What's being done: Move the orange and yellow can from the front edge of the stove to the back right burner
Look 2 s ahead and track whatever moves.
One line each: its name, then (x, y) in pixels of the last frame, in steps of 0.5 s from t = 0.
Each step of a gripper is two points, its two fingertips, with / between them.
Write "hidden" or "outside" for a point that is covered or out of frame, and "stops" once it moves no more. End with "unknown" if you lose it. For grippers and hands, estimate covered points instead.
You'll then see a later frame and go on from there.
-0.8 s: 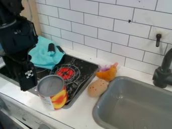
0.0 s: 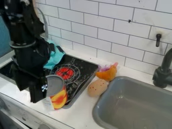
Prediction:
orange and yellow can: (52, 93) (57, 89) (61, 86) (66, 76) (70, 68)
black robot gripper: (23, 89)/(37, 101) (32, 90)/(45, 100) (40, 91)/(54, 99) (48, 86)/(64, 90) (55, 83)/(72, 87)

